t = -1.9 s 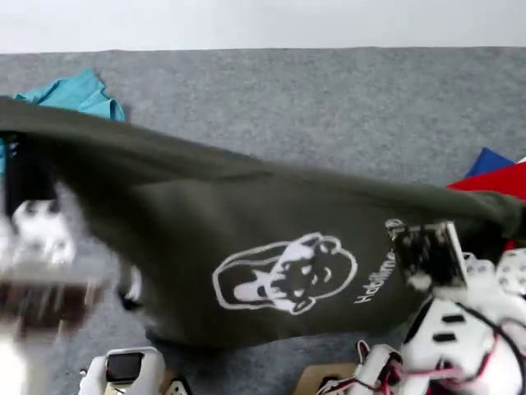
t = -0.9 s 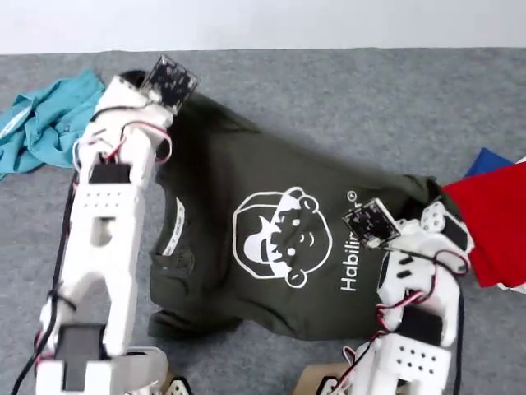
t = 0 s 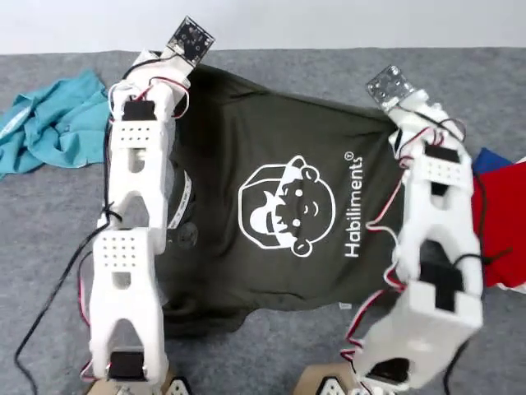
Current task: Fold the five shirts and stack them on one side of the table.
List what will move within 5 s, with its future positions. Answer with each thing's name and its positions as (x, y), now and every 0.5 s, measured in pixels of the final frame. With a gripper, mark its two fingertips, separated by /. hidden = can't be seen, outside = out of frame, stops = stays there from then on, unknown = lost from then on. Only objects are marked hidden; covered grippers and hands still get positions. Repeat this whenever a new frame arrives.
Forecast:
dark green t-shirt: (281, 200) (282, 185) (282, 169) (282, 187) (282, 201) (283, 209) (283, 218) (283, 224) (281, 226) stops
left gripper: (166, 68)/(174, 71) (178, 30)/(186, 33) (185, 12)/(193, 16) (183, 69)/(190, 74) (180, 122)/(186, 127) (175, 170)/(179, 176) (170, 218)/(173, 225) (173, 266)/(174, 273) (173, 298)/(174, 305) (171, 288)/(170, 309) (153, 249)/(150, 270)
right gripper: (399, 130)/(407, 127) (399, 110)/(407, 107) (404, 98)/(411, 95) (396, 118)/(403, 115) (393, 142)/(399, 139) (396, 170)/(402, 166) (399, 198)/(405, 194) (410, 211)/(416, 207) (417, 217)/(422, 213) (414, 221)/(422, 214) (423, 217)/(438, 205)

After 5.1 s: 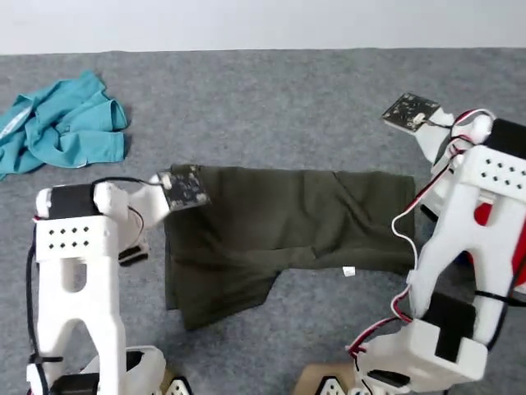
left gripper: (149, 240)/(145, 260) (160, 225)/(173, 239) (163, 213)/(179, 223) (164, 206)/(184, 216) (167, 203)/(184, 211) (170, 198)/(179, 204) (171, 193)/(178, 198) (168, 184)/(185, 194) (158, 222)/(177, 234) (147, 272)/(165, 284) (153, 280)/(171, 293)
right gripper: (425, 216)/(442, 203) (399, 210)/(420, 202) (401, 212)/(421, 203) (401, 212)/(422, 203) (401, 212)/(422, 203) (401, 212)/(422, 203) (401, 212)/(422, 203) (401, 212)/(422, 203) (401, 212)/(422, 203) (401, 212)/(422, 203) (402, 229)/(423, 220)

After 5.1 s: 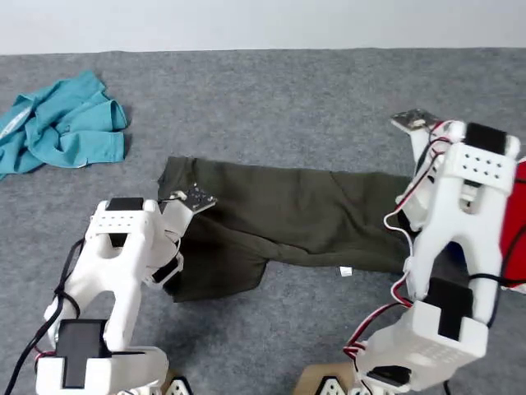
dark green t-shirt: (278, 223) (278, 223) (275, 230) stops
left gripper: (155, 281)/(173, 295) (164, 284)/(171, 289) (158, 306)/(164, 311) (155, 308)/(162, 313) (126, 281)/(143, 291) (119, 251)/(134, 258) (119, 249)/(134, 256) (118, 246)/(133, 253) (99, 247)/(114, 252) (27, 260)/(43, 257) (11, 278)/(26, 273)
right gripper: (403, 232)/(423, 224) (415, 225)/(436, 220) (408, 244)/(427, 242) (401, 260)/(422, 258) (390, 273)/(412, 272) (383, 225)/(404, 221) (385, 205)/(398, 202) (385, 200)/(394, 196) (356, 225)/(373, 215) (298, 252)/(311, 238) (248, 298)/(252, 278)

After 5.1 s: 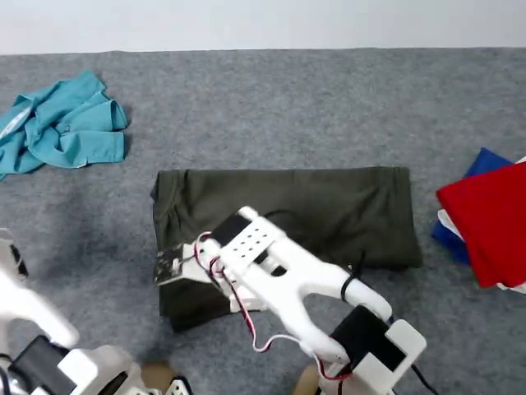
dark green t-shirt: (275, 230) (275, 230) (275, 232) (275, 233) (275, 233) (275, 233) (275, 233) (275, 233) (276, 230) (283, 223) (288, 217)
right gripper: (238, 307)/(241, 286) (215, 316)/(214, 297) (207, 310)/(206, 300) (208, 282)/(208, 275) (218, 261)/(221, 248) (222, 277)/(225, 259) (219, 309)/(220, 288) (208, 317)/(207, 302) (203, 295)/(204, 289) (211, 252)/(213, 246) (223, 220)/(227, 210)

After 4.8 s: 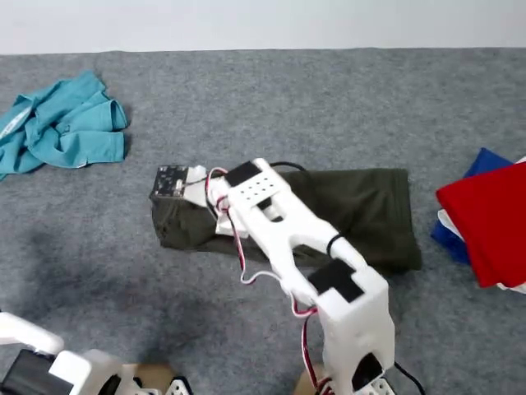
right gripper: (220, 225)/(223, 219) (226, 212)/(233, 197) (223, 209)/(230, 195) (220, 206)/(228, 192) (214, 199)/(222, 184) (216, 199)/(224, 184) (221, 203)/(228, 189) (226, 205)/(233, 191) (228, 202)/(235, 190) (205, 226)/(212, 213) (192, 239)/(198, 225)

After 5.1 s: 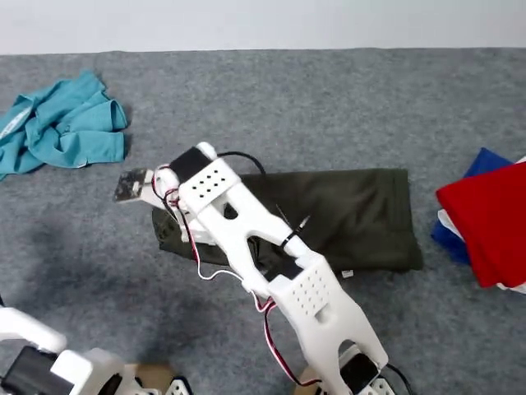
dark green t-shirt: (287, 220) (287, 220) (287, 220) (287, 220) (287, 220) (287, 220) (287, 220) (287, 220) (284, 220) (280, 220) (258, 220)
left gripper: (0, 314)/(1, 304) (0, 314)/(1, 304) (0, 307)/(7, 298) (1, 308)/(10, 299) (1, 309)/(13, 300) (1, 309)/(15, 300) (0, 309)/(14, 300) (2, 304)/(16, 295) stops
right gripper: (190, 242)/(196, 227) (224, 195)/(233, 178) (228, 229)/(236, 211) (264, 218)/(276, 205) (301, 208)/(317, 199) (339, 202)/(358, 196) (383, 211)/(403, 212) (383, 221)/(403, 224) (372, 218)/(388, 220) (361, 204)/(369, 205) (305, 206)/(312, 204)

